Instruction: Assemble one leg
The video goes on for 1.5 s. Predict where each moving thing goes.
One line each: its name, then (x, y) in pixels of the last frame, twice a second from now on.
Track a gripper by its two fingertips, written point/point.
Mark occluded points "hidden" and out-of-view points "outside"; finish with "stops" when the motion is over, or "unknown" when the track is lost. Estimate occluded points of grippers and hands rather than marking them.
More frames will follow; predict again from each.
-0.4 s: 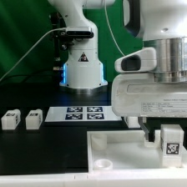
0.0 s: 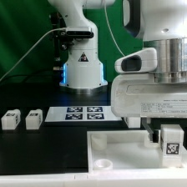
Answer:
white table leg with tags: (172, 147) (171, 147) (171, 146) (168, 147)
gripper: (155, 141)/outside (165, 140)/(181, 143) (172, 140)/(178, 146) (170, 141)/(169, 147)

